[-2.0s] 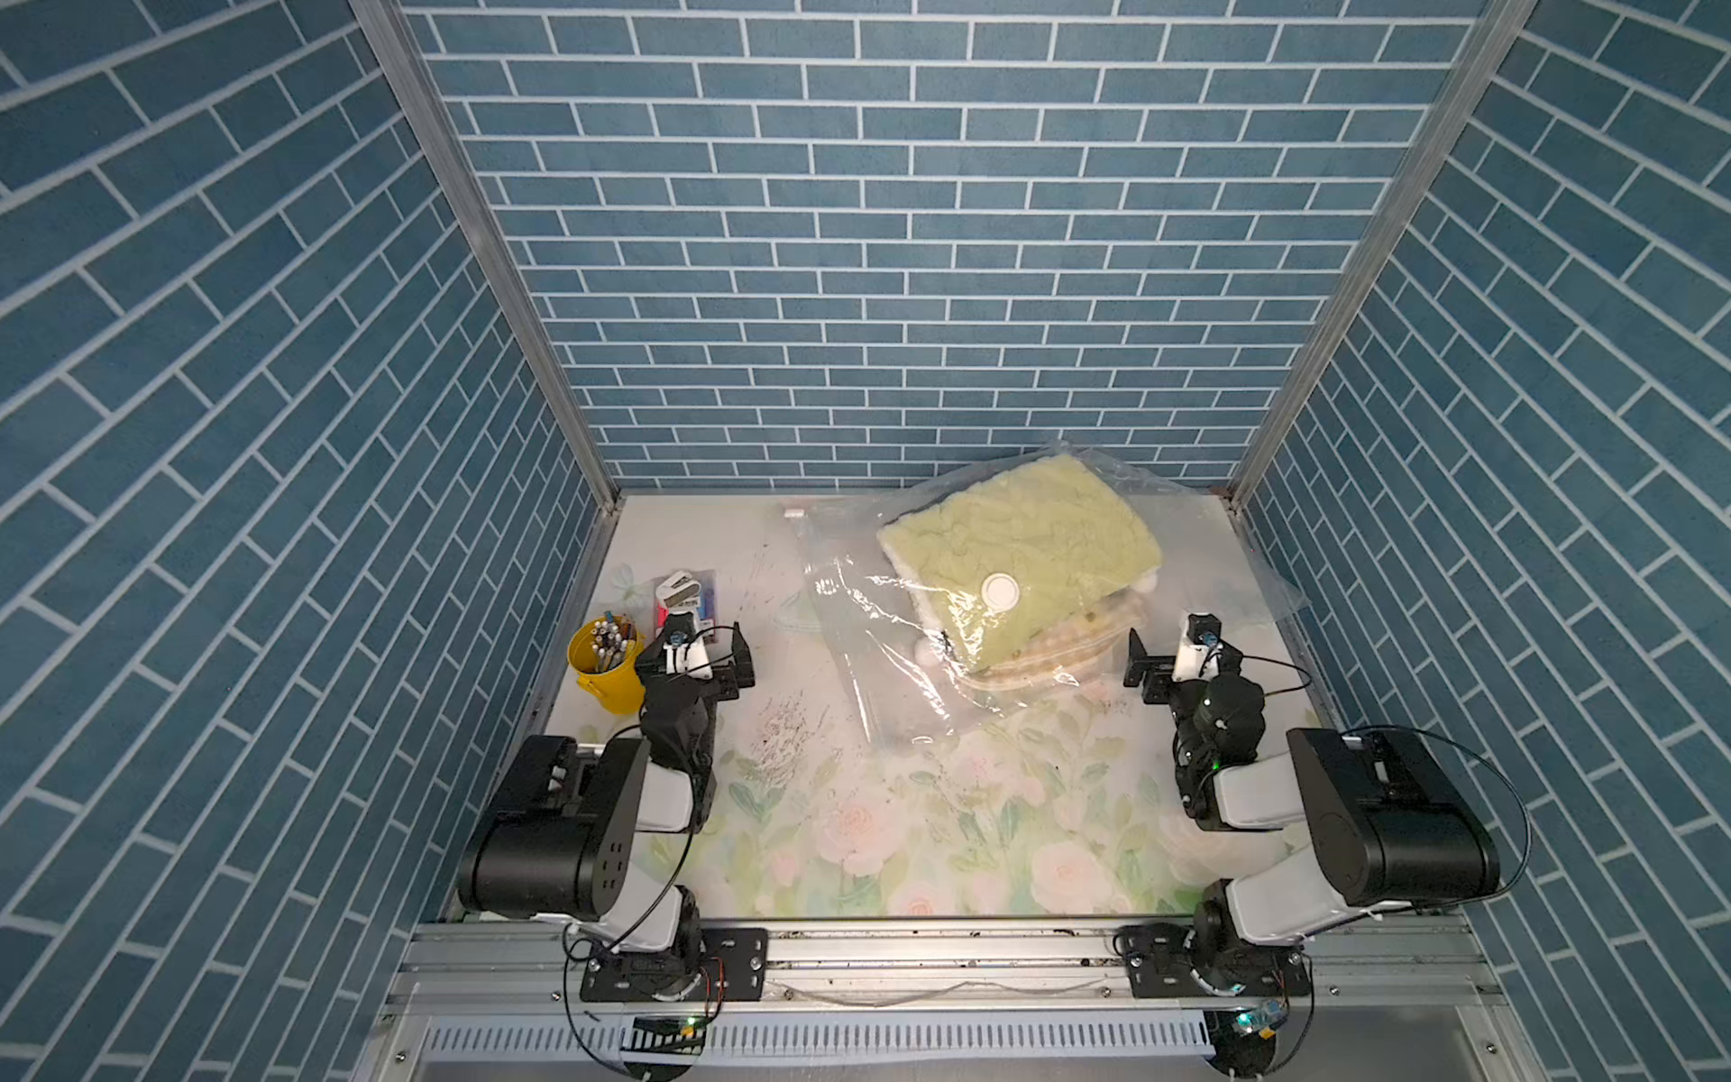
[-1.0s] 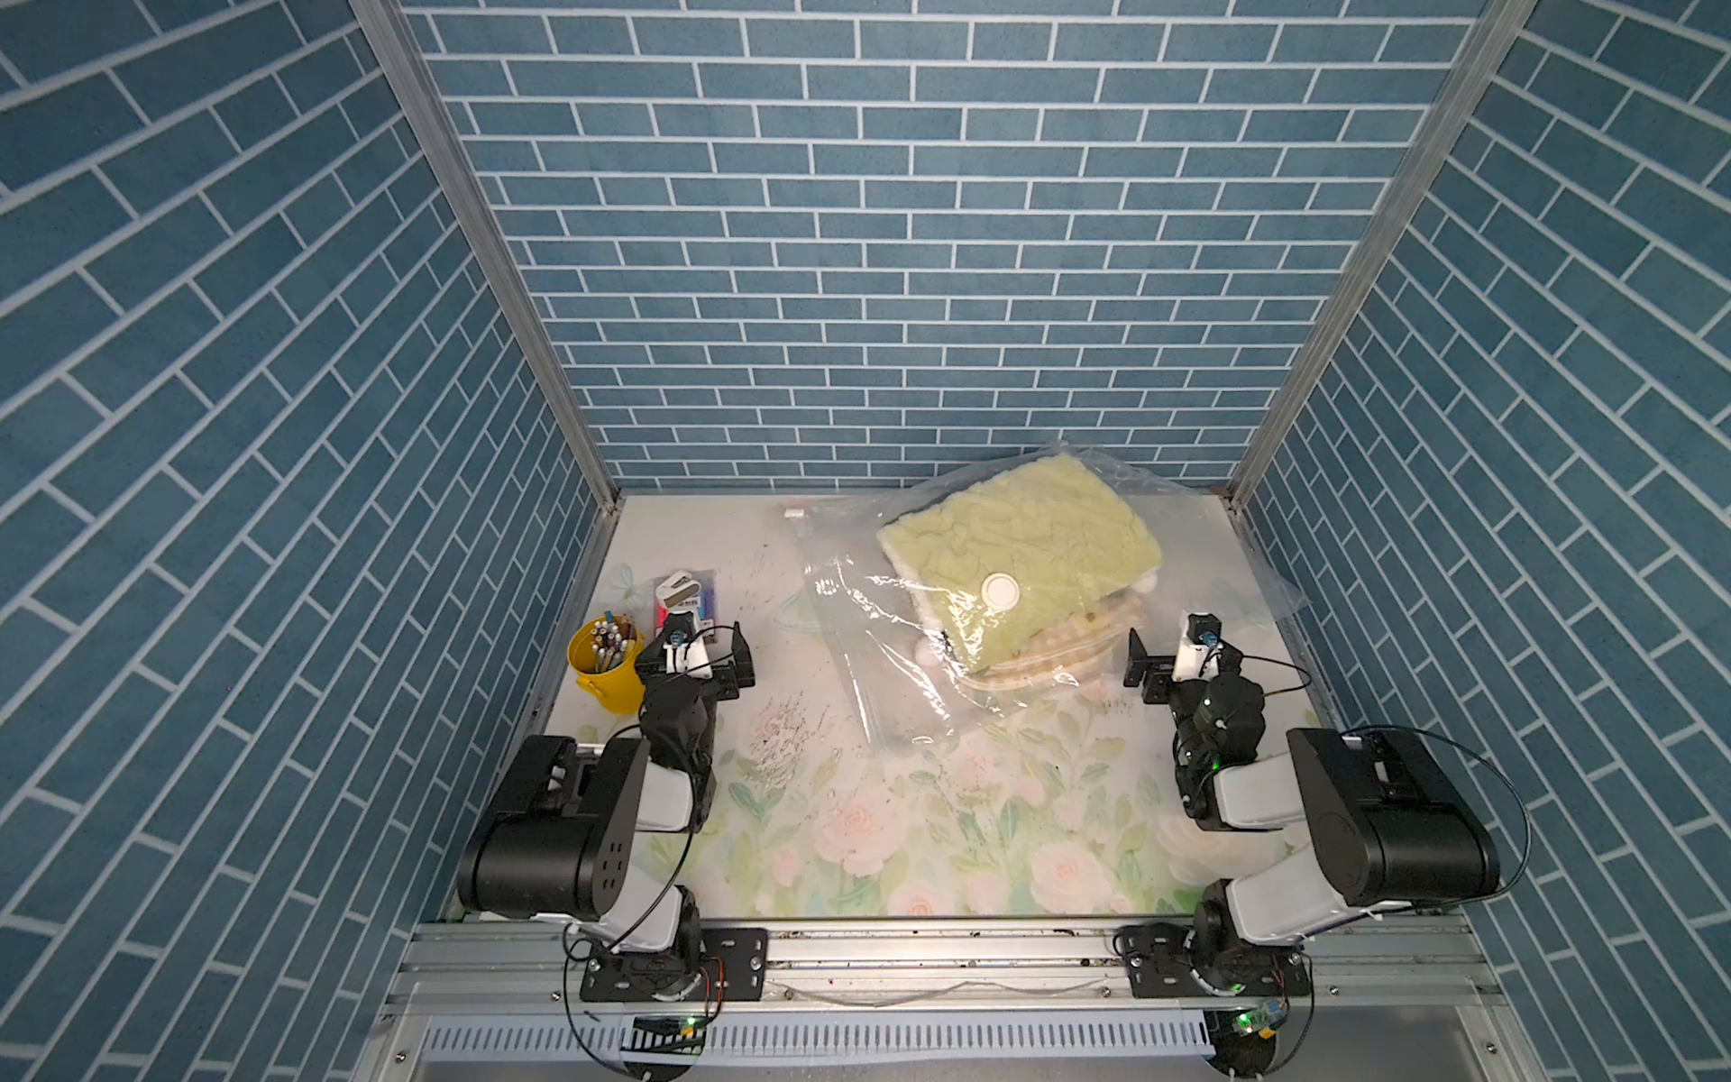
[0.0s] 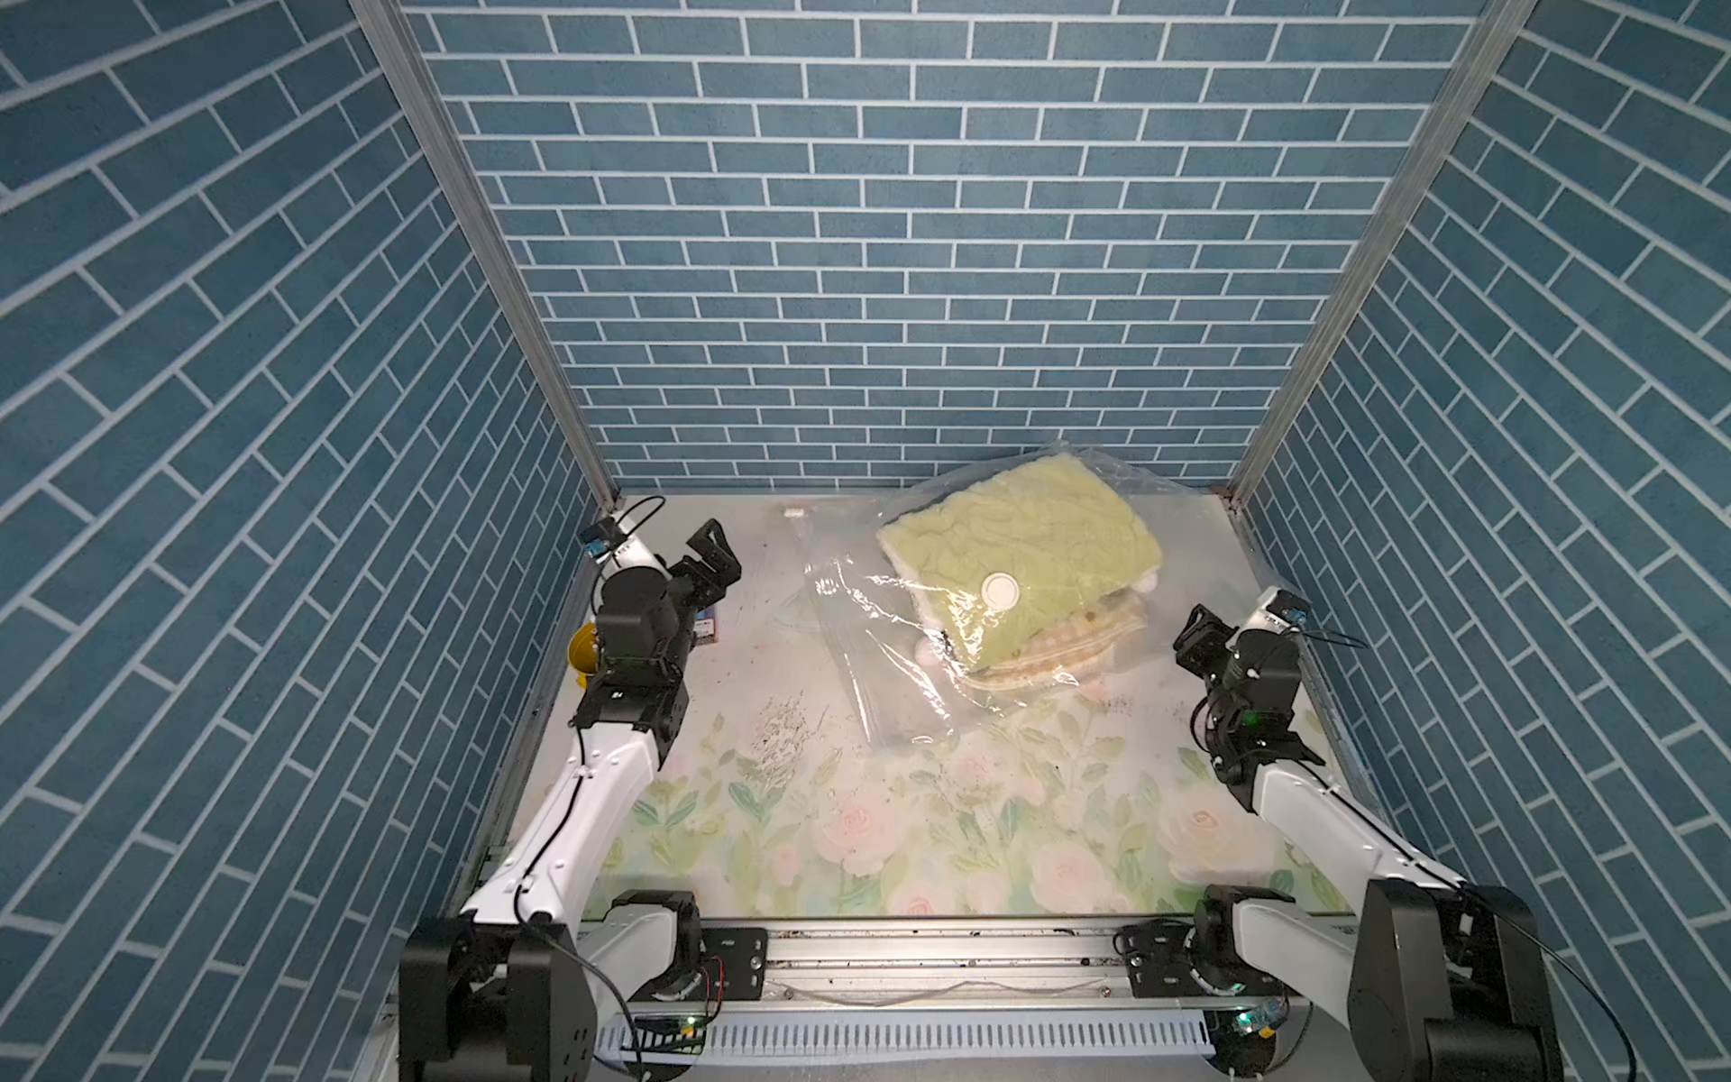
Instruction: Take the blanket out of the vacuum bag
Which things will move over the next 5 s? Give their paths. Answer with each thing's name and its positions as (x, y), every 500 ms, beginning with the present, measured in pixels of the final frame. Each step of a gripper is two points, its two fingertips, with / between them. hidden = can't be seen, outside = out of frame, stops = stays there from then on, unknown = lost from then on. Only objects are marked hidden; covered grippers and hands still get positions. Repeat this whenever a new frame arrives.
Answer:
yellow-green fleece blanket: (1020, 557) (1020, 557) (1020, 557) (1020, 557) (1008, 571) (966, 580) (944, 591) (944, 594) (944, 599) (936, 601) (903, 592)
clear plastic vacuum bag: (1006, 584) (1006, 584) (1006, 586) (1006, 592) (1006, 616) (987, 629) (973, 629) (971, 629) (971, 634) (963, 636) (928, 630)
navy blanket with white stars: hidden hidden hidden hidden (990, 582) (948, 591) (921, 607) (920, 610) (920, 613) (912, 614) (879, 606)
left gripper: (687, 541)/(714, 522) (786, 534)/(811, 542) (814, 524)/(840, 539) (814, 537)/(839, 555) (854, 606)/(876, 623) (951, 687)/(966, 710) (1003, 720)/(1030, 738) (960, 720)/(998, 732) (887, 646)/(909, 669) (849, 614)/(868, 641) (809, 576)/(825, 603)
right gripper: (1177, 641)/(1198, 606) (1147, 637)/(1155, 608) (1132, 621)/(1140, 595) (1128, 598)/(1136, 574) (1102, 565)/(1117, 547) (997, 520)/(1011, 509) (949, 515)/(962, 504) (959, 524)/(972, 513) (975, 544)/(987, 531) (941, 536)/(955, 525) (895, 519)/(909, 509)

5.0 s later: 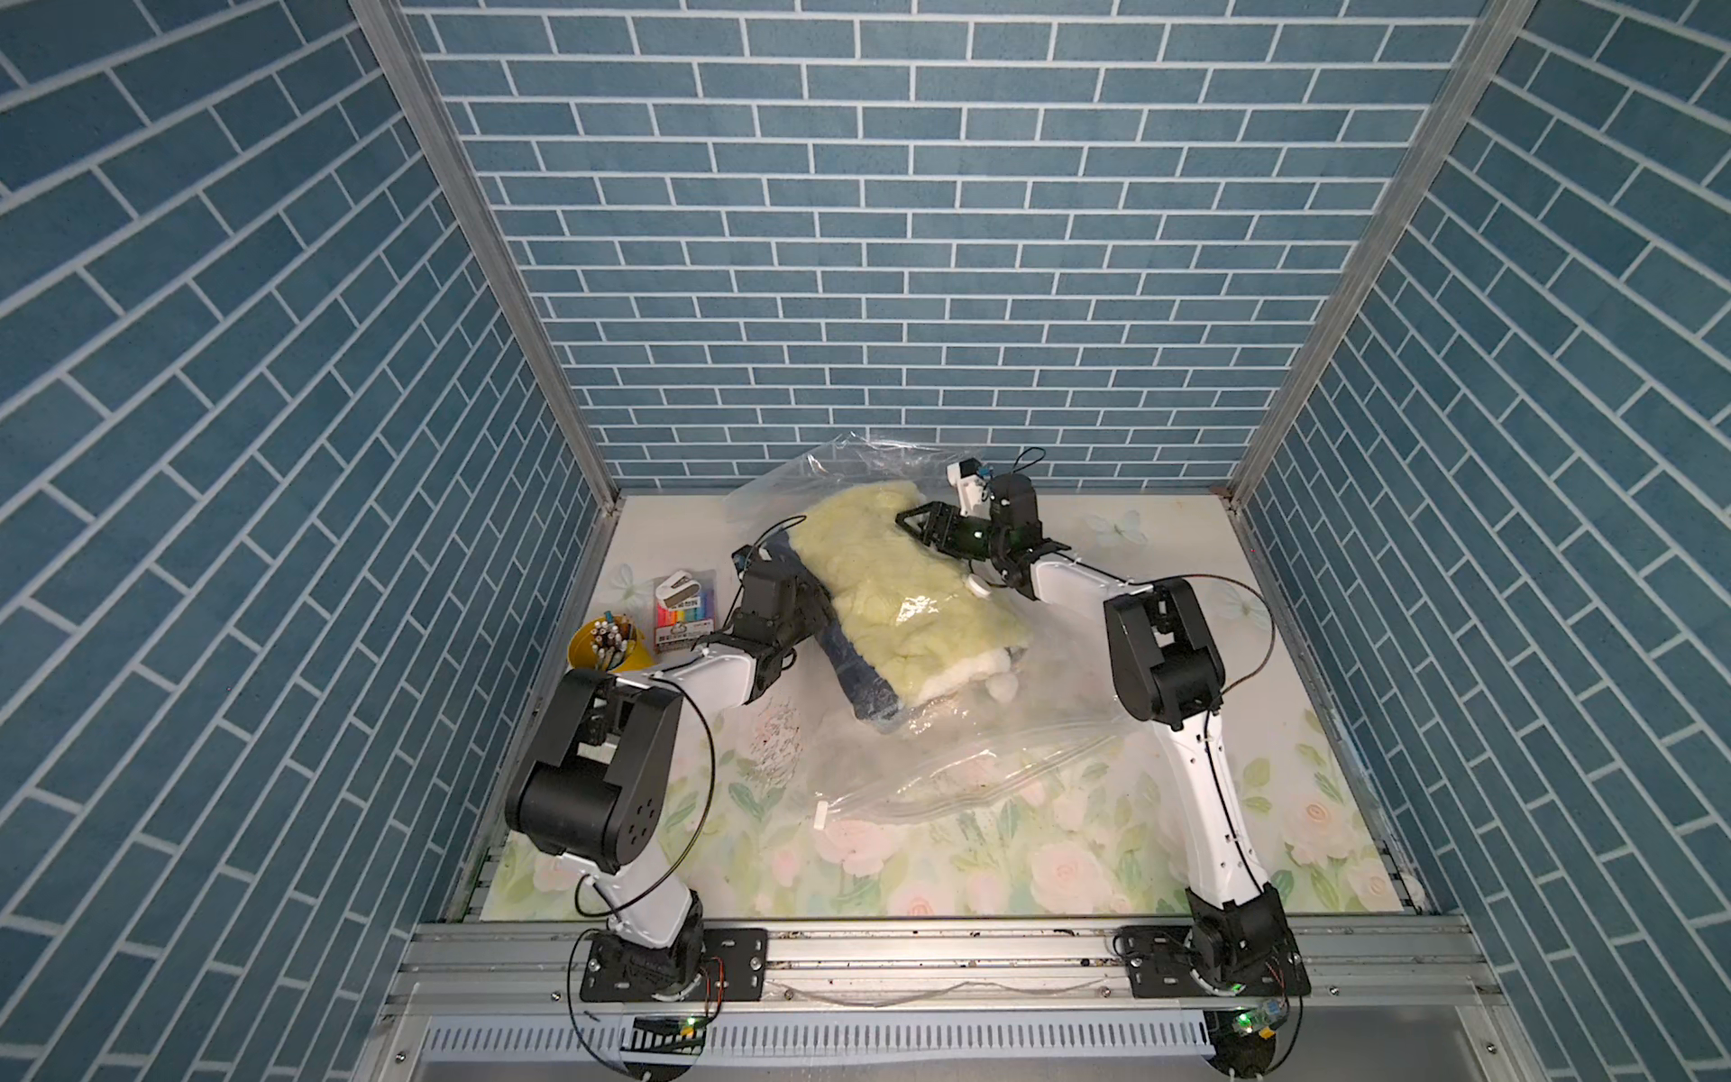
left gripper: (809, 576)/(825, 603) (798, 568)/(817, 592) (802, 544)/(823, 582) (902, 605)/(914, 651) (976, 683)/(991, 715) (929, 740)/(941, 765) (880, 733)/(877, 741) (940, 735)/(946, 739) (926, 736)/(936, 738) (952, 711)/(961, 711) (970, 676)/(978, 676)
right gripper: (895, 519)/(909, 509) (868, 511)/(882, 500) (917, 519)/(928, 511) (1003, 609)/(1013, 601) (1042, 641)/(1051, 636) (1078, 689)/(1086, 684) (1072, 714)/(1080, 708) (1065, 741)/(1073, 733) (1059, 747)/(1067, 741) (1068, 765)/(1076, 757) (1025, 780)/(1033, 770)

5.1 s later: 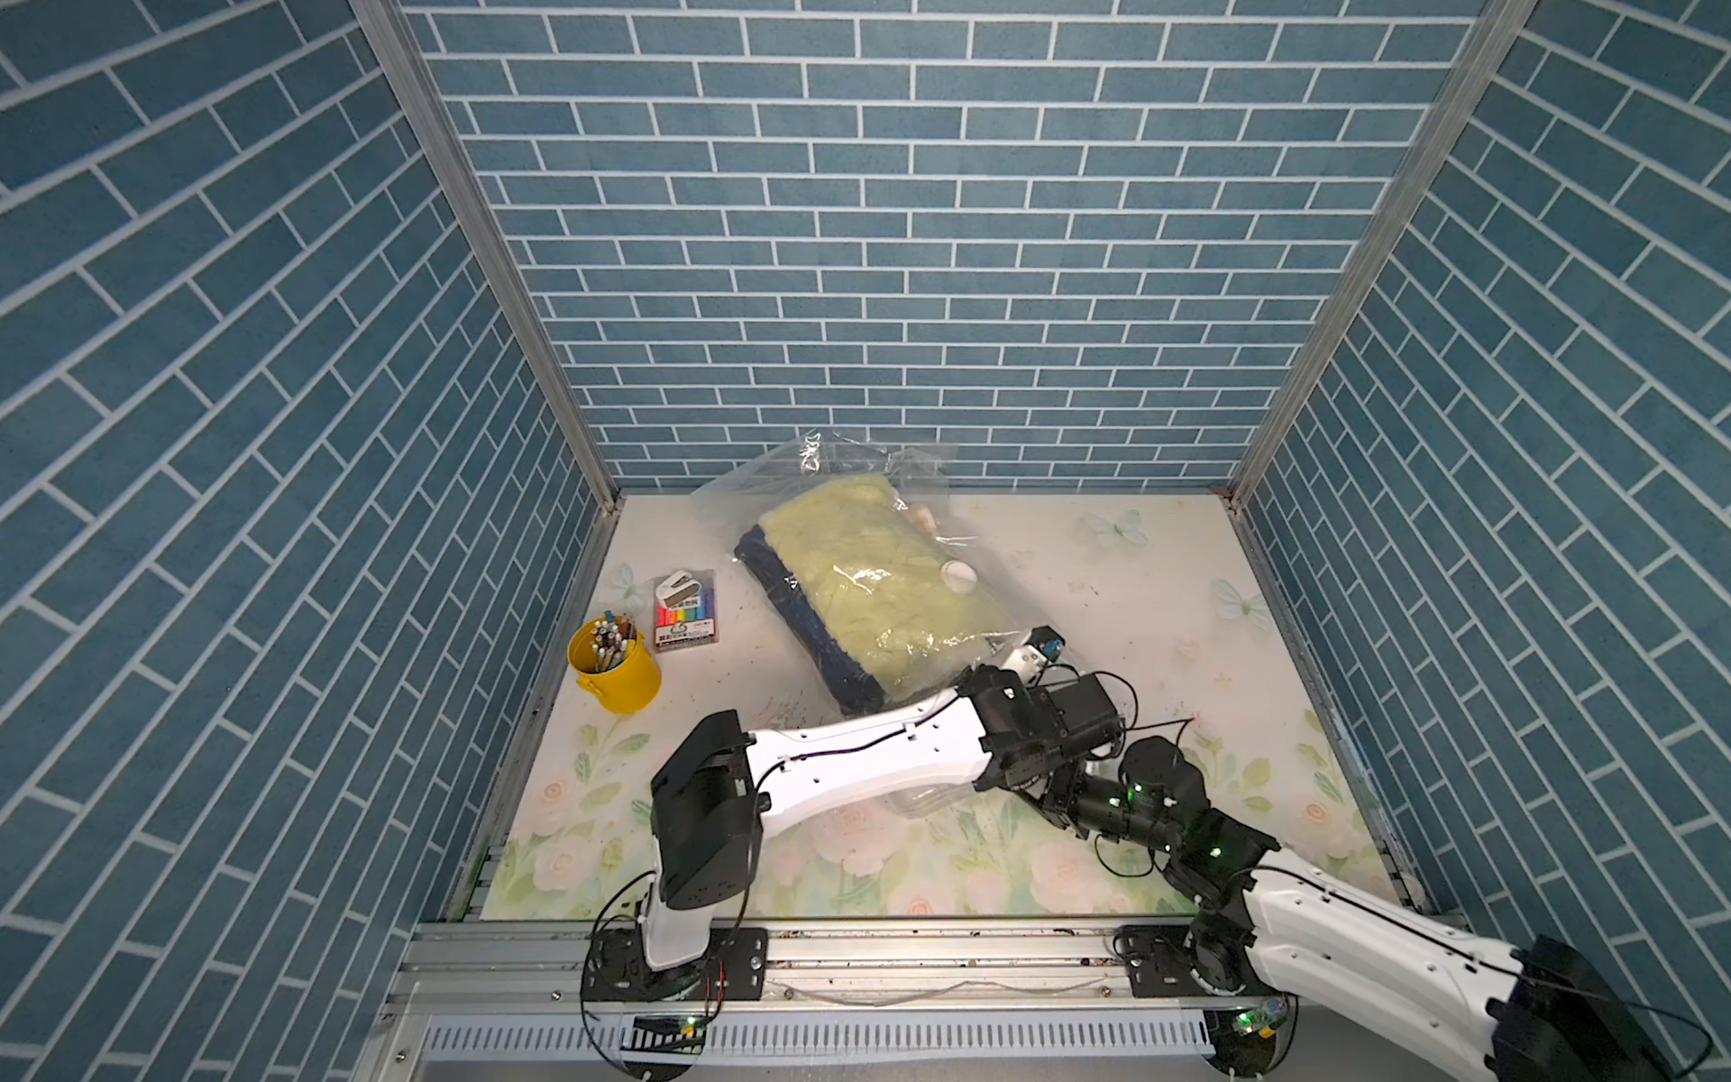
left gripper: (971, 668)/(979, 668) (944, 638)/(952, 638) (909, 644)/(917, 644) (898, 645)/(906, 645) (902, 645)/(910, 646) (903, 644)/(912, 646) (903, 646)/(912, 646) (902, 646)/(910, 646) (897, 644)/(905, 646) (889, 650)/(897, 651) (883, 645)/(891, 648)
right gripper: (1009, 782)/(1017, 771) (963, 776)/(971, 763) (968, 728)/(982, 711) (955, 703)/(972, 685) (953, 687)/(972, 668) (955, 682)/(973, 663) (955, 676)/(972, 657) (954, 670)/(970, 652) (950, 669)/(965, 650) (947, 666)/(961, 647) (947, 655)/(956, 642)

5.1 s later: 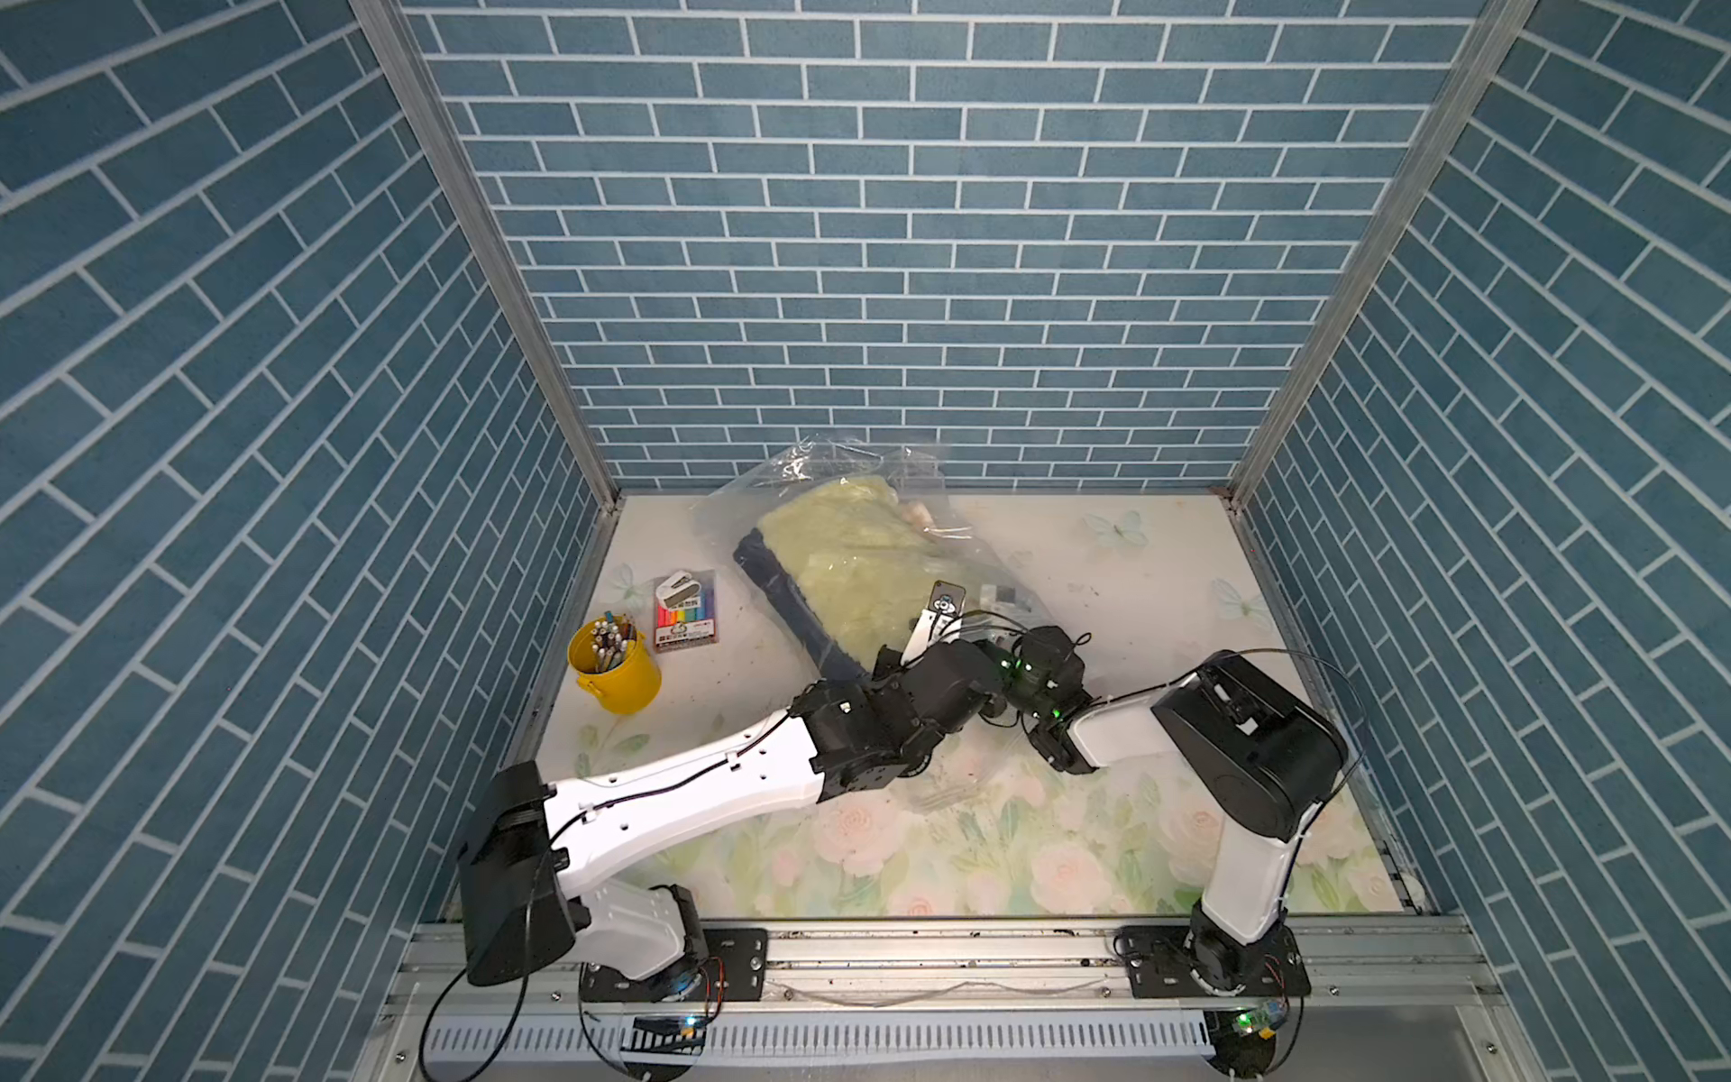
yellow-green fleece blanket: (876, 584) (892, 601) (911, 623) (931, 647) (954, 674) (999, 684) (1047, 652) (1109, 562) (1206, 481) (1202, 501) (1171, 490)
beige plaid blanket: (895, 584) (895, 584) hidden hidden hidden hidden (917, 611) stops
left gripper: (882, 644)/(890, 646) (880, 641)/(888, 644) (882, 641)/(890, 644) (884, 643)/(892, 646) (886, 648)/(894, 651) (877, 649)/(885, 650) (864, 655)/(872, 655) (846, 668)/(854, 668) (824, 678)/(832, 678) (814, 676)/(822, 676) (809, 679)/(817, 679)
right gripper: (947, 652)/(955, 641) (962, 667)/(967, 658) (975, 686)/(980, 679) (990, 709)/(996, 704) (1010, 730)/(1015, 724) (1034, 694)/(1039, 689) (1074, 602)/(1080, 596) (1147, 469)/(1152, 461) (1223, 415)/(1228, 407) (1210, 449)/(1218, 441) (1190, 414)/(1198, 406)

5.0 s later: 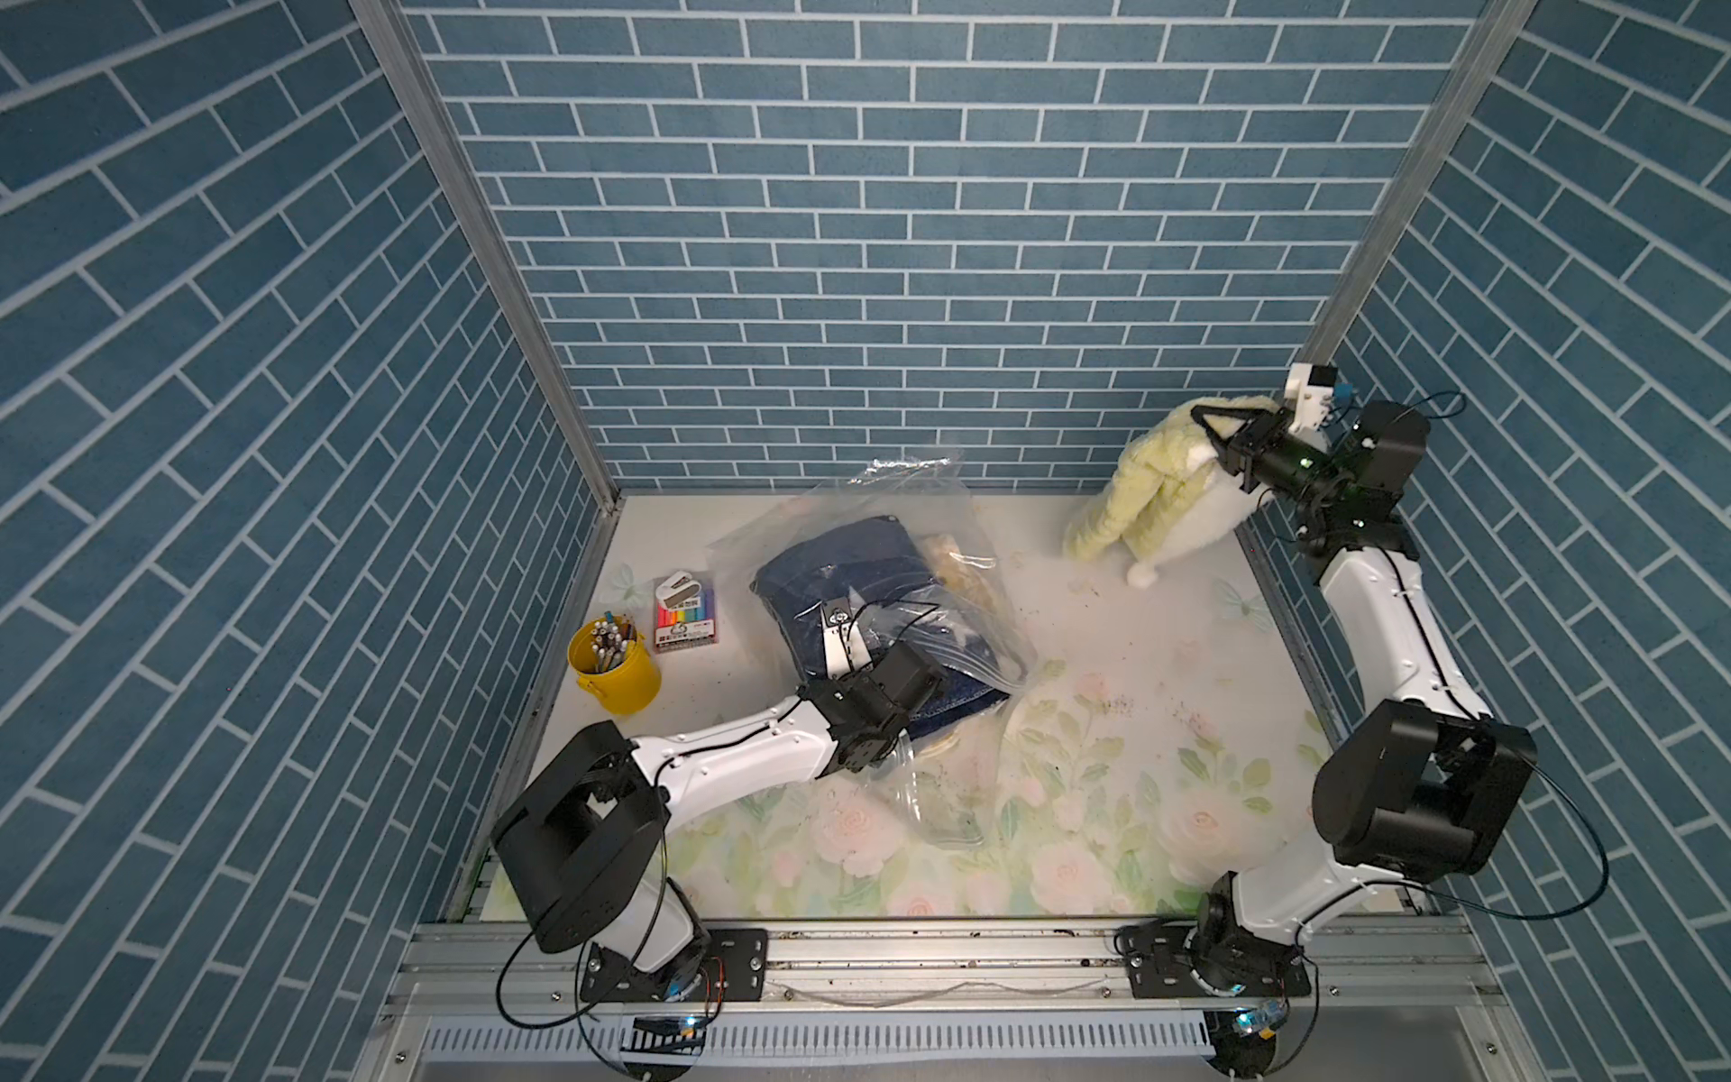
yellow-green fleece blanket: (1171, 490) (1122, 622) (1120, 628) (1125, 639) (1125, 642) (1127, 644) (1130, 646) (1146, 634) stops
navy blanket with white stars: (879, 625) (879, 625) (879, 625) (879, 628) (879, 628) (879, 628) (879, 628) (879, 628) (879, 628) (868, 629) (845, 629)
beige plaid blanket: (917, 611) (917, 611) (917, 611) (917, 611) (917, 611) (917, 611) (917, 611) (917, 611) (917, 611) (903, 610) (877, 607)
right gripper: (1190, 414)/(1198, 406) (1133, 690)/(1139, 684) (1125, 692)/(1133, 684) (1138, 715)/(1157, 705) (1149, 693)/(1189, 669) (1142, 714)/(1180, 688) (1118, 648)/(1150, 616) (1125, 626)/(1157, 594) (1084, 588)/(1110, 568) (1002, 579)/(1022, 568) (934, 598)/(953, 587)

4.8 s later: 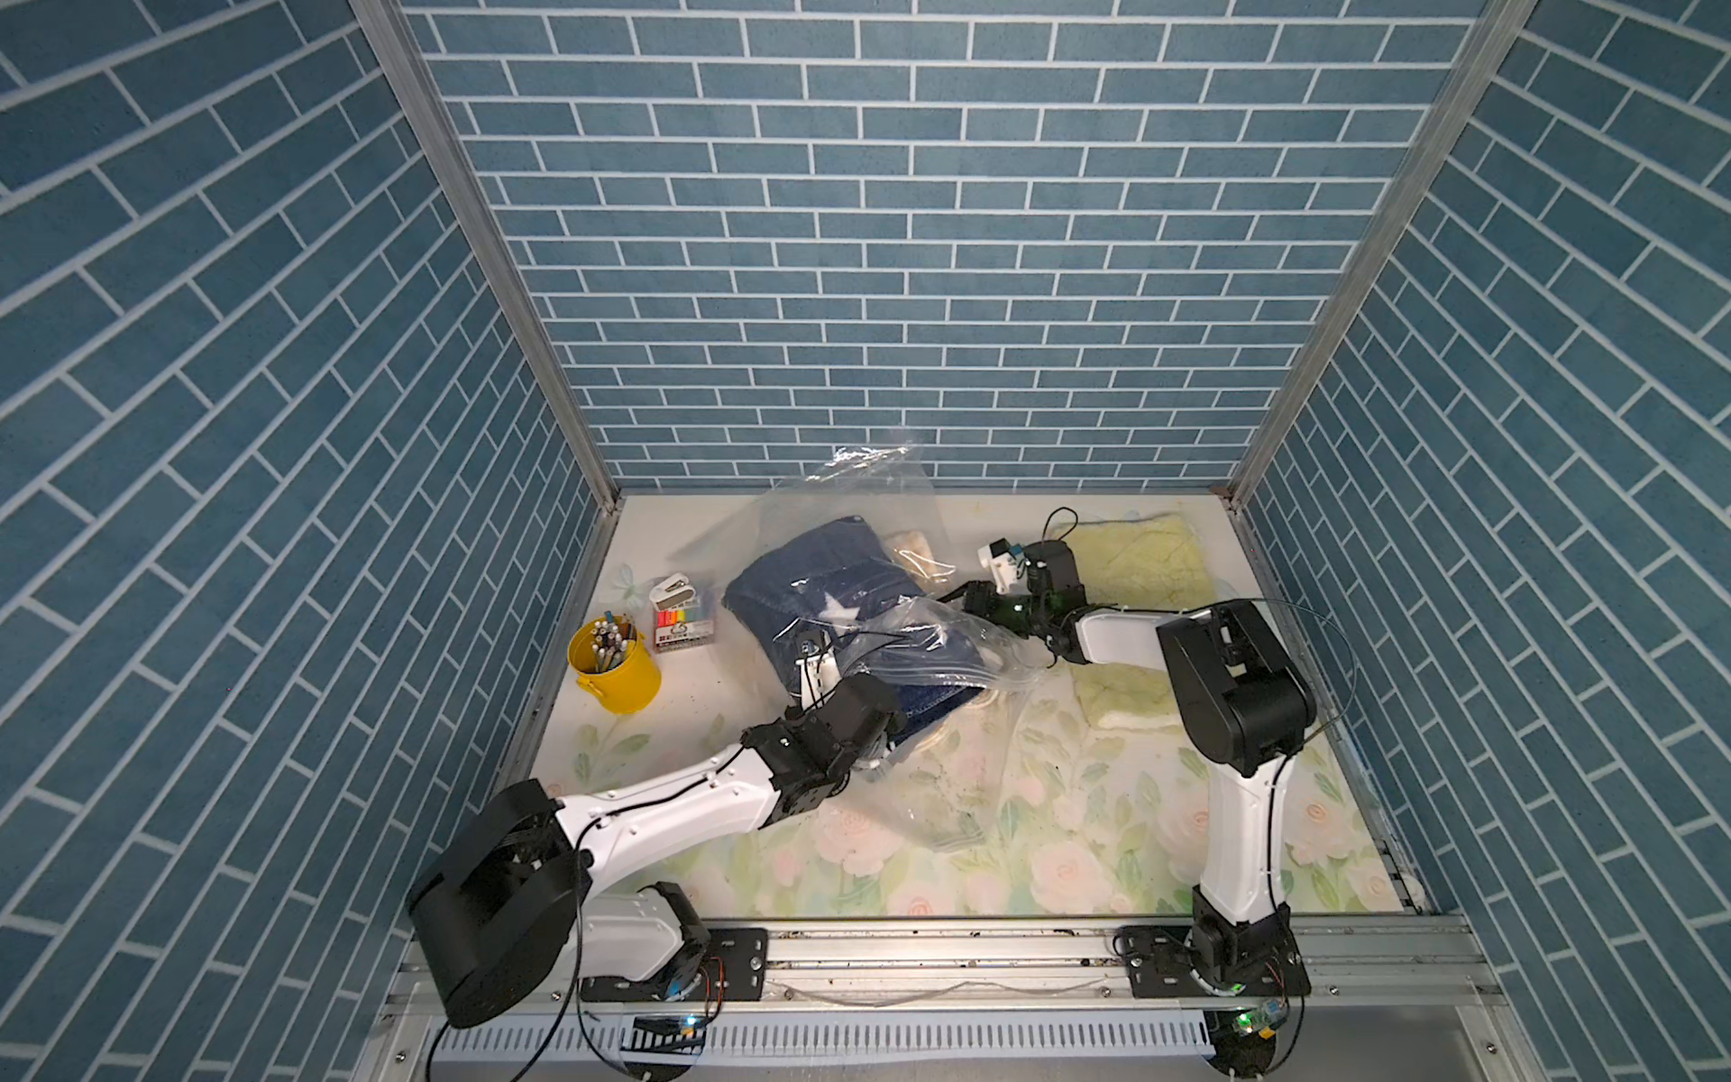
left gripper: (790, 706)/(798, 706) (798, 702)/(806, 702) (802, 689)/(810, 689) (811, 663)/(819, 663) (822, 655)/(830, 655) (843, 658)/(852, 658) (840, 662)/(849, 662) (835, 662)/(843, 661) stops
right gripper: (941, 598)/(960, 587) (931, 598)/(950, 588) (952, 595)/(968, 587) (961, 561)/(974, 554) (1006, 592)/(1016, 587) (1040, 686)/(1048, 681) (987, 768)/(993, 762) (918, 759)/(925, 750) (927, 692)/(945, 678) (930, 682)/(952, 668) (923, 677)/(947, 661)

